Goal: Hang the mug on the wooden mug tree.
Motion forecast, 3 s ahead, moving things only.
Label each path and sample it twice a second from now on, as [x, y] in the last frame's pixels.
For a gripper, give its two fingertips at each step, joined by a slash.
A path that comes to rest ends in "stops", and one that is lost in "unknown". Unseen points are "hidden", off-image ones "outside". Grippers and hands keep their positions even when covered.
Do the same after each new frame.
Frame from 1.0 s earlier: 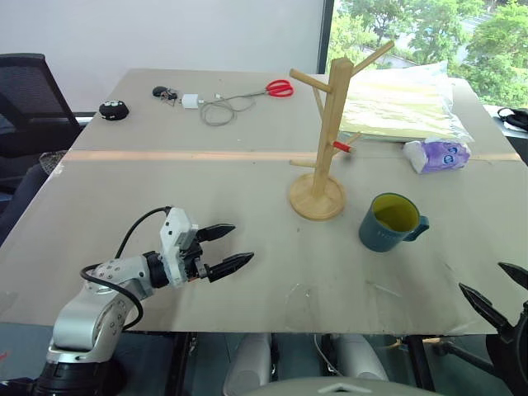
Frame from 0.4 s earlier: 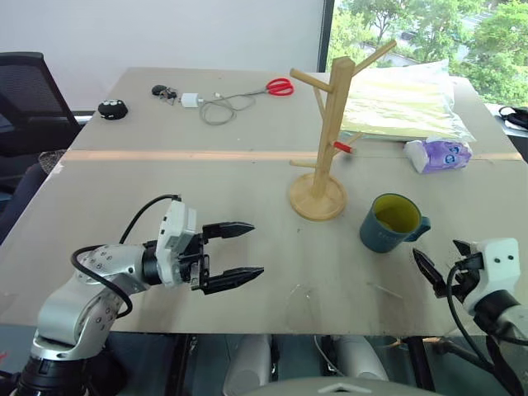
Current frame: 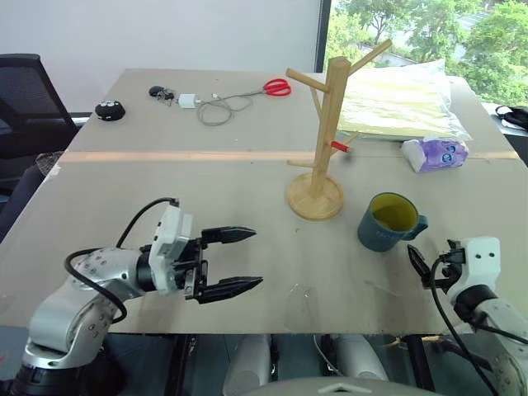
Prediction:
teal mug with yellow-green interior: [391, 222] [391, 222] [391, 222] [371, 191] [332, 181] [313, 169] [315, 174]
left gripper: [257, 233]/[263, 279] [255, 231]/[259, 284] [252, 226]/[258, 279] [237, 210]/[251, 252] [225, 212]/[239, 252] [228, 211]/[243, 248] [229, 208]/[247, 243]
right gripper: [408, 245]/[447, 240] [402, 234]/[438, 227] [414, 224]/[422, 219] [401, 180]/[407, 174] [360, 164]/[366, 159] [338, 152]/[346, 145] [339, 165]/[356, 152]

